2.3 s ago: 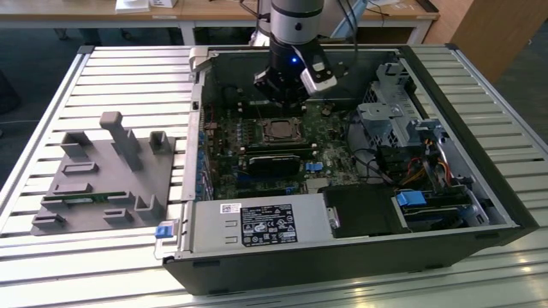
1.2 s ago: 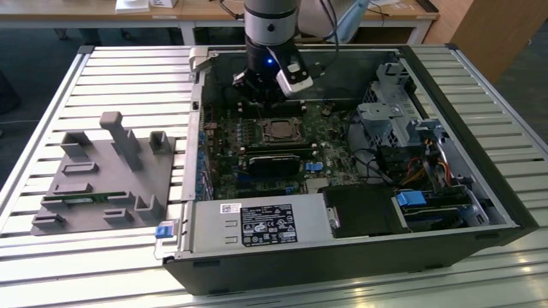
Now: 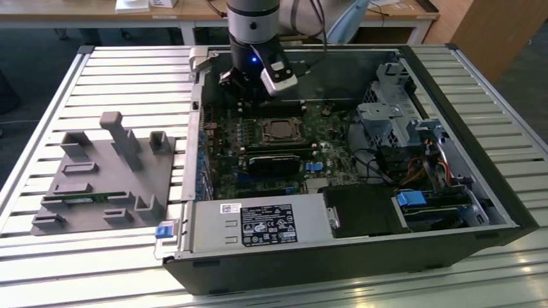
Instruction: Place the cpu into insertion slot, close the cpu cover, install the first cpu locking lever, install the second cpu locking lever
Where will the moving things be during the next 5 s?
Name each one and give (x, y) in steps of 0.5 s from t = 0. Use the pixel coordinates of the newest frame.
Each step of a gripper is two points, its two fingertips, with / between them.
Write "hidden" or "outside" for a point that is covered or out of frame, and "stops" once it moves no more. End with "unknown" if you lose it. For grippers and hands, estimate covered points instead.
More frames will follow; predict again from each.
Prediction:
first metal cpu locking lever: (258, 110) (258, 110) (258, 110) (258, 110) (258, 110) (261, 111) (266, 112) (270, 112) (275, 113) stops
gripper: (256, 118)/(256, 118) (254, 116)/(253, 116) (251, 114)/(251, 114) (250, 111)/(250, 111) (250, 109)/(250, 109) (252, 108)/(251, 108) (257, 108)/(257, 108) (264, 108)/(264, 108) (272, 108)/(272, 108) stops

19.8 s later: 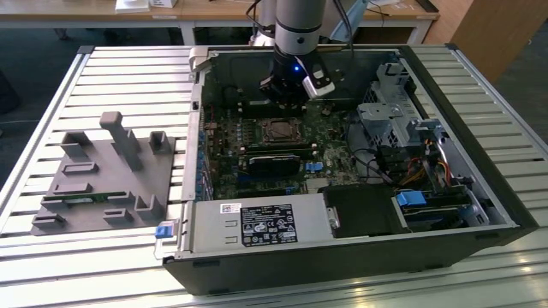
gripper: (287, 118)/(286, 118) (287, 119)/(286, 119) (287, 121)/(287, 121) (287, 120)/(287, 120) (288, 116)/(287, 116) (288, 116)/(288, 116) (289, 120)/(288, 120) (290, 125)/(289, 125) stops

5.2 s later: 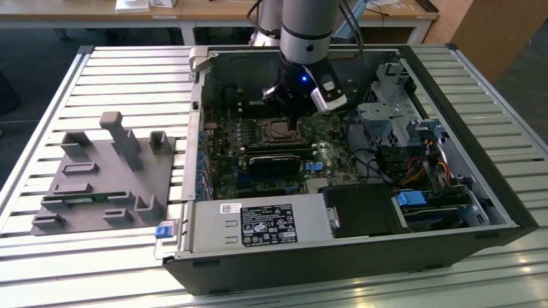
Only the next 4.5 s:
gripper: (291, 131)/(291, 131) (292, 135)/(292, 135) (290, 136)/(290, 136) (288, 138)/(288, 138) (284, 139)/(284, 139) (279, 140)/(279, 140) (278, 140)/(278, 140) (277, 141)/(277, 141) (275, 141)/(275, 141) (273, 142)/(272, 142)

